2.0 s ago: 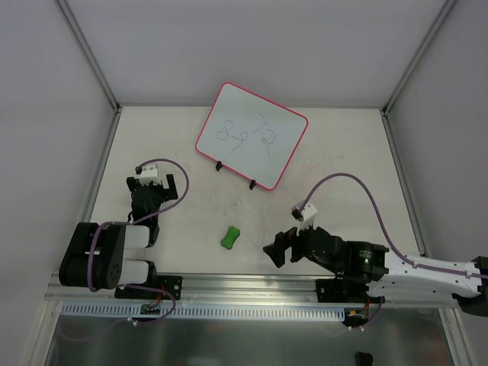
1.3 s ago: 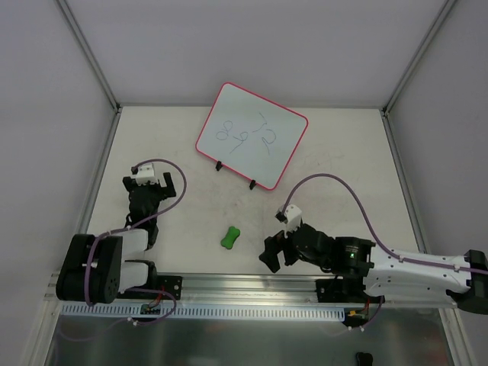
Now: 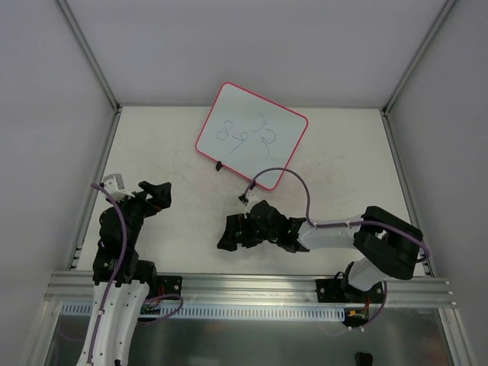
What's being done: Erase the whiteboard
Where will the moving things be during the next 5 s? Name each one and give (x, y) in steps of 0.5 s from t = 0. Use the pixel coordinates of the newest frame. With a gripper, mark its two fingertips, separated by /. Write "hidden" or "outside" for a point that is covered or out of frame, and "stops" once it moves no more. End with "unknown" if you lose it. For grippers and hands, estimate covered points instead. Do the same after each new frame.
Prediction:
robot's left gripper: (145, 190)/(168, 182) (144, 191)/(167, 183) (158, 195)/(177, 186) (164, 196)/(180, 188) (167, 194)/(187, 188) (180, 193)/(203, 191) (188, 197)/(213, 202) (193, 192)/(217, 204) (199, 197)/(221, 213) (199, 206)/(218, 225) (209, 217)/(223, 238)
robot's right gripper: (218, 246)/(236, 241) (193, 229)/(210, 225) (217, 222)/(234, 213) (259, 201)/(275, 195) (283, 180)/(297, 177) (287, 170)/(299, 167) (286, 162)/(295, 161) (284, 159)/(292, 160) (284, 151)/(288, 152) (284, 151)/(287, 152) (283, 153)/(285, 154)

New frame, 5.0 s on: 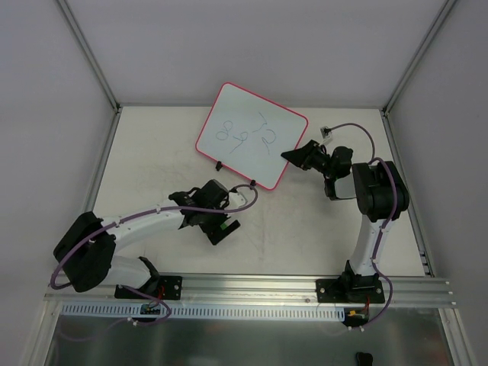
green bone-shaped eraser: (216, 230) (216, 230) (216, 230) (216, 230) hidden hidden hidden hidden hidden (199, 135) (208, 134)
robot's left gripper: (209, 217)/(223, 238) (210, 224)/(220, 240) (214, 224)/(221, 236) (215, 227)/(220, 234) (216, 225)/(220, 231) (215, 189)/(221, 194) (208, 155)/(215, 157) (196, 143)/(204, 145) (195, 141)/(203, 141) (196, 132)/(203, 132) (203, 133)/(209, 134)

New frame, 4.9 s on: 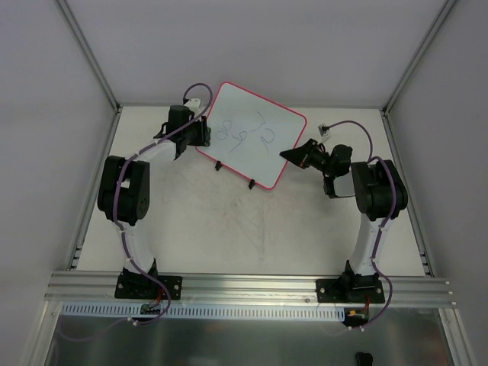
green bone-shaped eraser: (207, 136) (214, 125) (219, 128) (237, 134) (244, 139) (219, 131) (210, 132) (217, 140) (234, 146) (246, 150) (236, 148)
robot's left gripper: (203, 135)/(209, 136) (209, 123)/(216, 124) (212, 126)/(219, 128) (238, 135)/(244, 138) (244, 138)/(249, 142) (213, 129)/(219, 131) (207, 132)/(213, 133) (215, 141)/(222, 141) (233, 147)/(239, 148) (245, 150)/(251, 152) (239, 149)/(246, 150)

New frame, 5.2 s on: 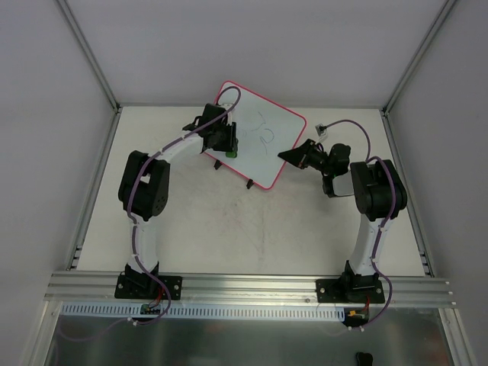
green bone-shaped eraser: (233, 148) (220, 149) (231, 148) (238, 147) (227, 148) (221, 146) (218, 146) hidden hidden (249, 133) (232, 133)
robot's left gripper: (230, 148)/(236, 148) (216, 150)/(222, 149) (226, 148)/(233, 147) (244, 146)/(251, 146) (226, 148)/(232, 146) (218, 147)/(224, 144) (218, 145)/(224, 142) (257, 141)/(264, 141) (270, 137)/(277, 138) (239, 131)/(245, 131) (223, 132)/(230, 132)

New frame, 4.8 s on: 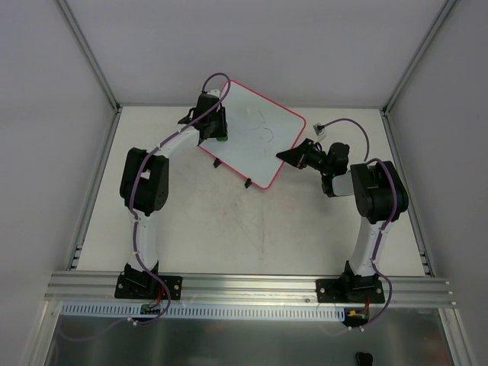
green bone-shaped eraser: (222, 131) (251, 135) (269, 140) (245, 131) (234, 126) (217, 123) (220, 122) (247, 124) (231, 120) (228, 119) (258, 128)
robot's left gripper: (221, 132)/(227, 132) (246, 134)/(252, 135) (275, 144)/(281, 147) (236, 129)/(242, 129) (232, 127)/(238, 128) (214, 123)/(220, 123) (218, 121)/(224, 121) (246, 125)/(252, 127) (230, 119)/(236, 120) (222, 118)/(228, 119) (260, 129)/(266, 131)

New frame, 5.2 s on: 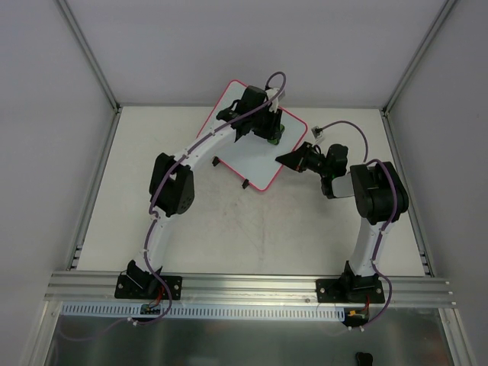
green bone-shaped eraser: (276, 135) (254, 127) (235, 123) (258, 132) (260, 136) (250, 134) (267, 143) hidden hidden hidden hidden
robot's left gripper: (275, 135)/(280, 137) (248, 126)/(254, 127) (231, 124)/(237, 124) (260, 135)/(266, 137) (255, 136)/(261, 137) (246, 134)/(252, 135) (266, 145)/(273, 147) (268, 143)/(274, 147) (265, 124)/(271, 127) (237, 115)/(243, 117) (270, 122)/(276, 126)

